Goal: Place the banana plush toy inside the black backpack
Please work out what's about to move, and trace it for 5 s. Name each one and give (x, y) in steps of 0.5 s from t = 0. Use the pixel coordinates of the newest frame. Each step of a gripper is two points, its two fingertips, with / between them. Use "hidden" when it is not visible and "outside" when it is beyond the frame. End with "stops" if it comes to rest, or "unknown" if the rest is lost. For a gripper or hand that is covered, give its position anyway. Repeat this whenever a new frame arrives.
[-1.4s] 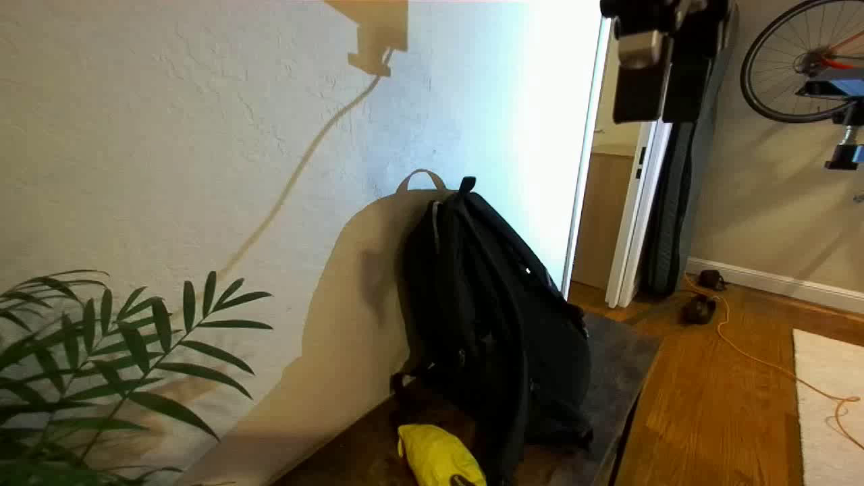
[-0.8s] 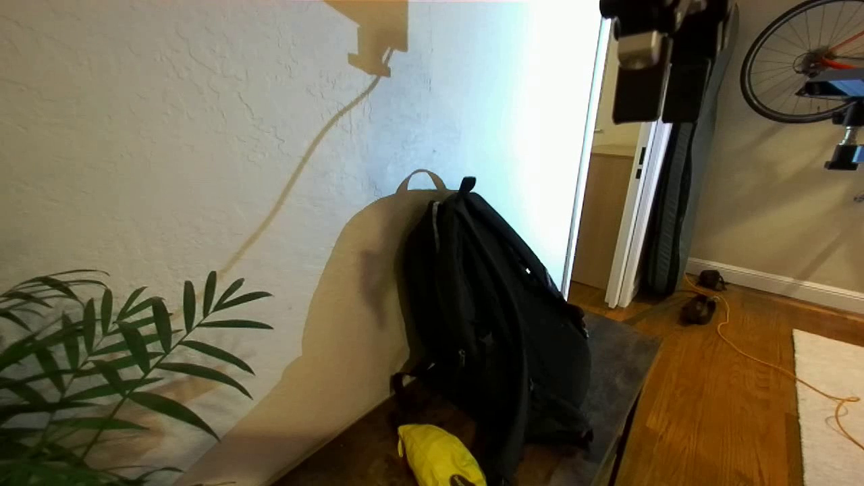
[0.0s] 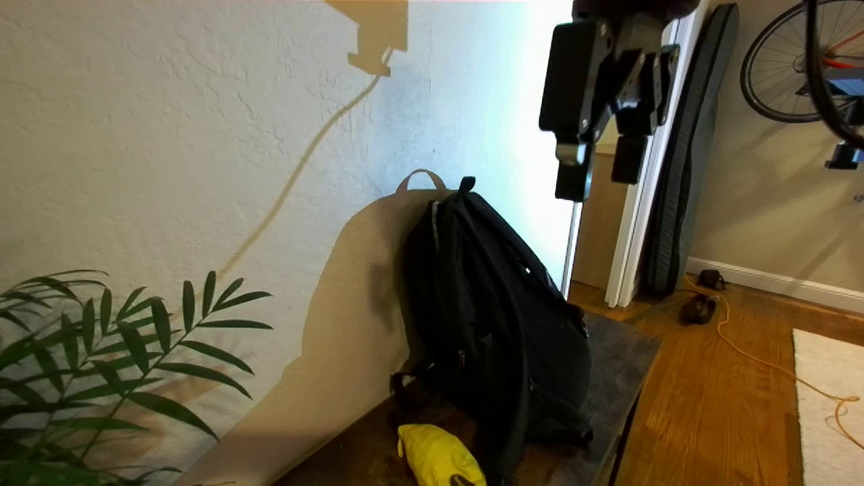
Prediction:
gripper: (618, 180)/(568, 195) (605, 243)/(551, 268) (605, 245)/(551, 271) (605, 246)/(551, 272) (598, 274)/(546, 304) (572, 322)/(523, 355) (561, 340)/(515, 374) (556, 341)/(511, 374) (534, 360)/(487, 393) (506, 387)/(461, 420) (476, 411)/(431, 444)

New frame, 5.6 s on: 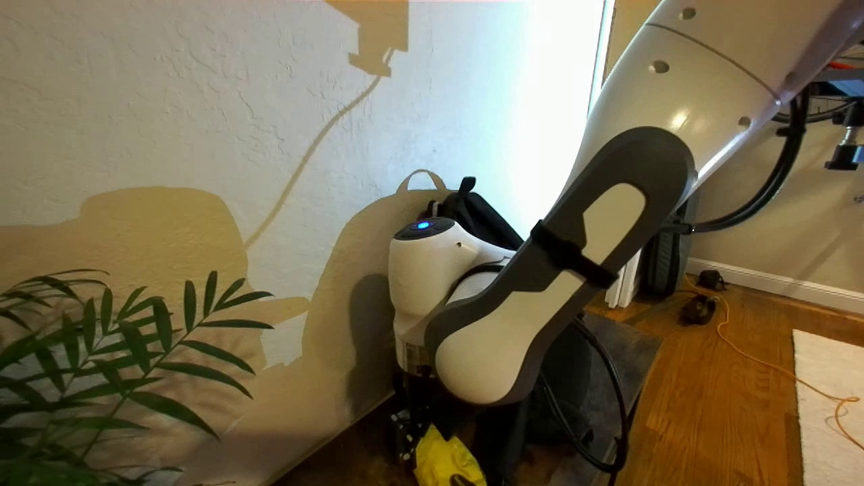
yellow banana plush toy: (443, 460) (443, 460) (444, 462) (436, 460) (428, 446) (427, 414) (427, 382) (437, 364) (460, 362) (451, 353) (428, 349)
gripper: (456, 427)/(412, 462) (462, 448)/outside (461, 460)/outside (440, 463)/(426, 477) (420, 452)/(412, 460) (412, 403)/(404, 409) (420, 359)/(411, 364) (437, 352)/(427, 357) (463, 348)/(452, 352) (457, 332)/(448, 335) (429, 331)/(419, 334)

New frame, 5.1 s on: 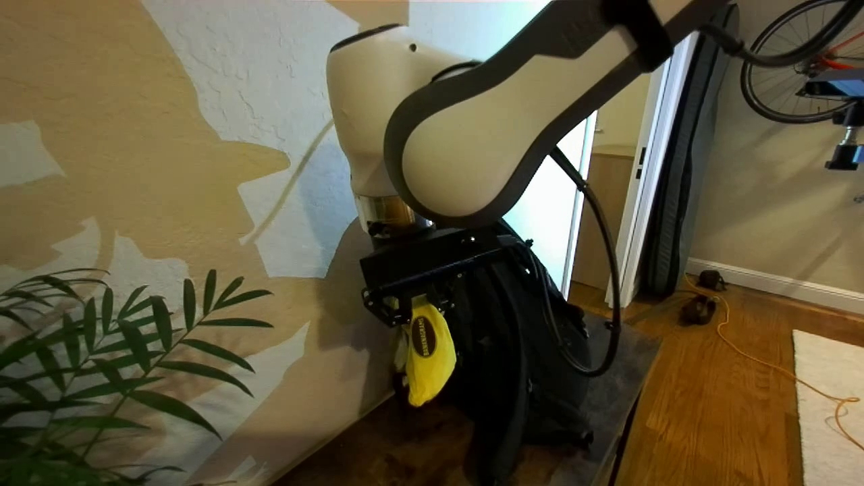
yellow banana plush toy: (425, 348) (432, 340) (439, 336) (448, 338) (471, 339) (489, 331) (495, 313) (500, 295) (471, 266) (469, 265) (482, 265)
black backpack: (494, 331) (494, 331) (494, 331) (498, 331) (511, 332) (520, 332) (521, 328) (522, 324) (513, 321) (514, 320) (524, 316)
gripper: (427, 331)/(417, 334) (432, 321)/(423, 324) (436, 318)/(427, 322) (448, 320)/(438, 323) (473, 320)/(464, 322) (491, 309)/(481, 313) (504, 294)/(495, 298) (500, 274)/(492, 278) (475, 246)/(467, 250) (471, 241)/(464, 246) (484, 241)/(477, 245)

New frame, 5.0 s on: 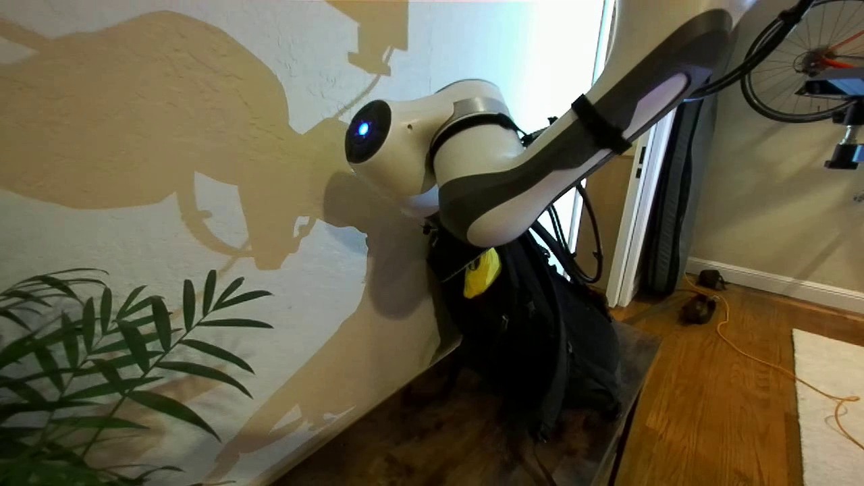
yellow banana plush toy: (482, 265) (481, 274) (477, 293) (467, 328) (460, 354) stops
gripper: (484, 241)/(477, 245) (493, 238)/(477, 252) (493, 228)/(461, 256) (479, 222)/(445, 254) (471, 228)/(436, 261) (453, 257)/(414, 289) (465, 315)/(418, 340) (467, 350)/(418, 366) (469, 354)/(422, 367) stops

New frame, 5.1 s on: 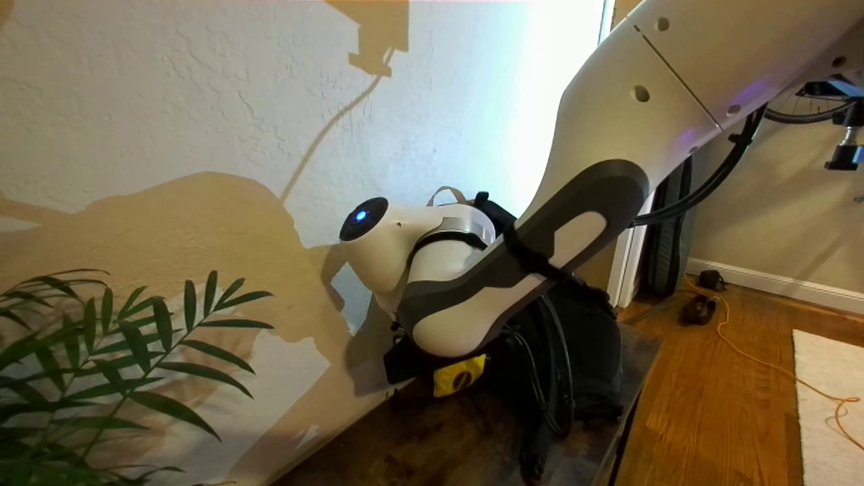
yellow banana plush toy: (459, 356) (458, 358) (457, 360) (456, 361) (453, 357) (443, 343) (440, 325) (449, 309) (474, 289) (494, 269) (510, 265)
black backpack: (522, 325) (523, 326) (523, 326) (524, 327) (525, 327) (526, 326) (527, 325) (529, 324) (536, 323) (543, 321) (549, 321)
gripper: (474, 352)/(429, 367) (482, 346)/(439, 362) (475, 354)/(434, 369) (464, 355)/(439, 364) (456, 352)/(445, 356) (445, 334)/(434, 338) (440, 308)/(429, 312) (451, 297)/(441, 301) (475, 274)/(465, 280) (495, 244)/(486, 251) (514, 235)/(506, 242)

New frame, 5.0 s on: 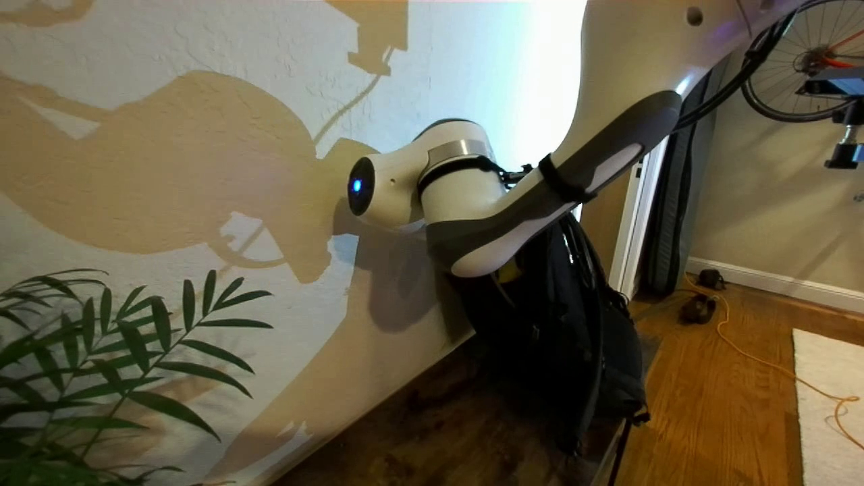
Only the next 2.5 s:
gripper: (514, 235)/(506, 242) (518, 239)/(499, 256) (490, 225)/(453, 255) (466, 230)/(424, 260) (466, 248)/(421, 277) (489, 272)/(447, 301)

